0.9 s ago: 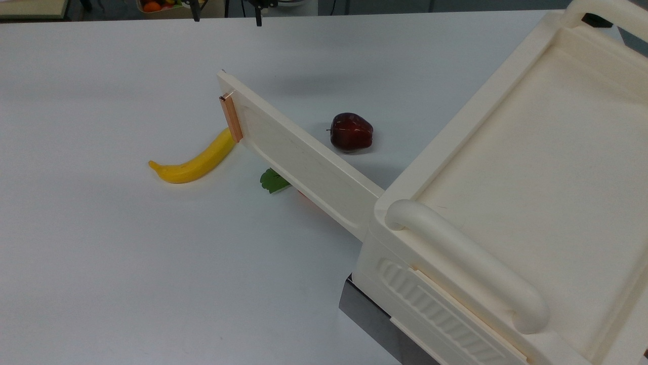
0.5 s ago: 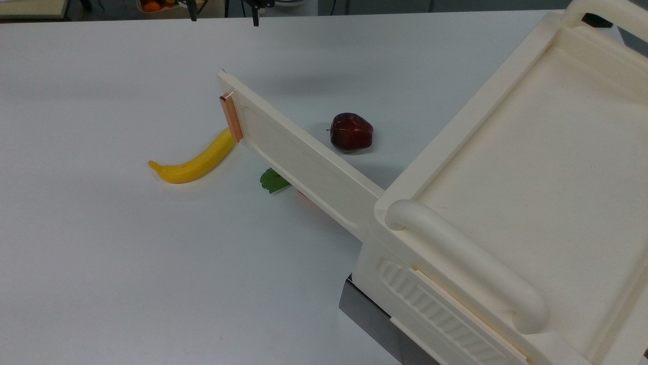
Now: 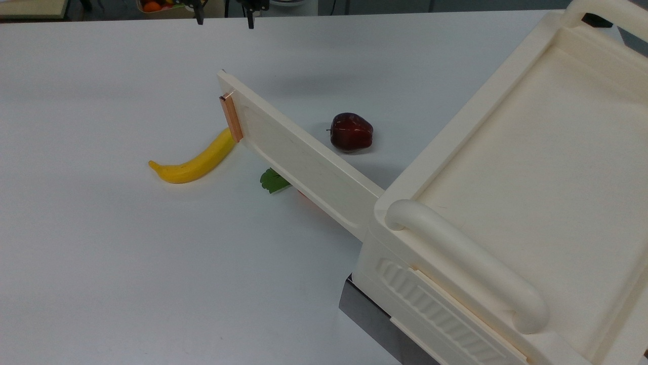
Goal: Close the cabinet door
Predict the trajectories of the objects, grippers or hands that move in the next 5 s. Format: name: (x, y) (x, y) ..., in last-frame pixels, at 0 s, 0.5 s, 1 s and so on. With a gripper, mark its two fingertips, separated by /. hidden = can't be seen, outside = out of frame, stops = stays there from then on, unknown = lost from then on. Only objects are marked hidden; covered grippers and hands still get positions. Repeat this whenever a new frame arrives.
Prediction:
white cabinet door: (301, 159) (301, 159) (301, 159) (301, 159) (301, 159) (301, 159) (334, 151) (414, 126) hidden hidden hidden
gripper: (204, 24)/(252, 27) (227, 29)/(228, 29) (220, 26)/(221, 26) (195, 30)/(196, 30) (170, 59)/(170, 59) (238, 120)/(238, 120) (308, 120)/(308, 120) (406, 102)/(407, 102) (436, 89)/(436, 89) (347, 96)/(348, 96) (254, 55)/(255, 55)

